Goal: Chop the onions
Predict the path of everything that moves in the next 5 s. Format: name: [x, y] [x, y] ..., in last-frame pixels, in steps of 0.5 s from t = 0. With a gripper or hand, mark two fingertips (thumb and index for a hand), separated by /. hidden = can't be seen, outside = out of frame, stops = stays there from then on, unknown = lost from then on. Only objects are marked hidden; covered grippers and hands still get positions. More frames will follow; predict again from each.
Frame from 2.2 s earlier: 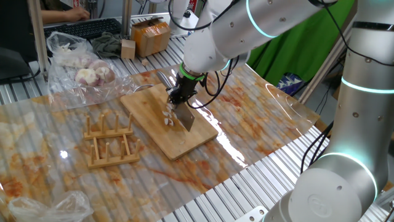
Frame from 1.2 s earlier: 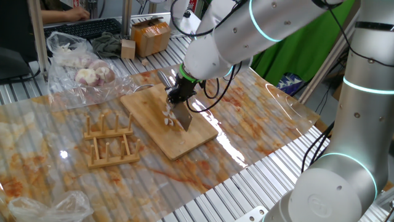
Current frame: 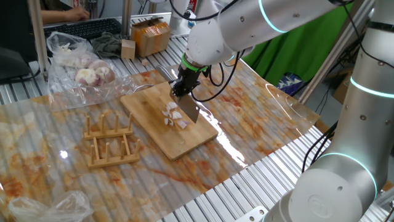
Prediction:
steel cleaver: [181, 97] [180, 99] [179, 104] [178, 102] [176, 102] [175, 102] [177, 93] [171, 90] [164, 93] [153, 100] [150, 102]
gripper: [177, 99]/[177, 99] [175, 105]/[176, 105] [174, 106]/[175, 106] [174, 107]/[174, 106] [172, 104]/[172, 104] [172, 101]/[172, 101] [173, 93]/[173, 93] [166, 93]/[166, 92] [154, 98]/[154, 98] [148, 105]/[149, 105] [148, 105]/[148, 105]

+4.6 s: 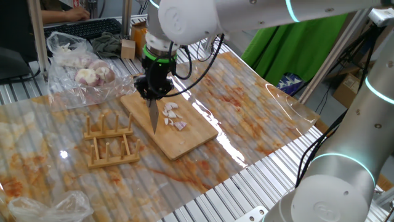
steel cleaver: [151, 102] [151, 102] [152, 102] [152, 103] [149, 104] [138, 109] [132, 111] [129, 114] [126, 120] [126, 123] [126, 126]
gripper: [148, 105]/[149, 105] [149, 106]/[149, 106] [148, 106]/[148, 106] [148, 105]/[148, 105] [143, 107]/[144, 107] [134, 111]/[134, 111] [129, 112]/[129, 112] [126, 115]/[126, 115] [123, 120]/[124, 120] [123, 123]/[123, 123] [124, 126]/[124, 126]

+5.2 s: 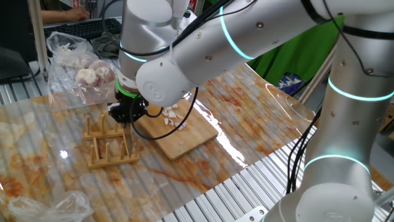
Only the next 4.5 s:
human hand: [84, 14]/[89, 17] [84, 14]/[89, 17] [84, 14]/[89, 17] [84, 14]/[89, 17] [84, 14]/[89, 17] [84, 14]/[89, 17] [84, 14]/[89, 17] [84, 14]/[89, 17] [84, 13]/[89, 17] [91, 10]/[96, 12]
gripper: [124, 126]/[124, 126] [123, 128]/[124, 128] [124, 129]/[124, 129] [124, 130]/[124, 130] [120, 129]/[126, 129] [120, 120]/[127, 120] [128, 106]/[140, 106] [145, 95]/[150, 95] [160, 88]/[164, 87] [169, 83]/[171, 83]

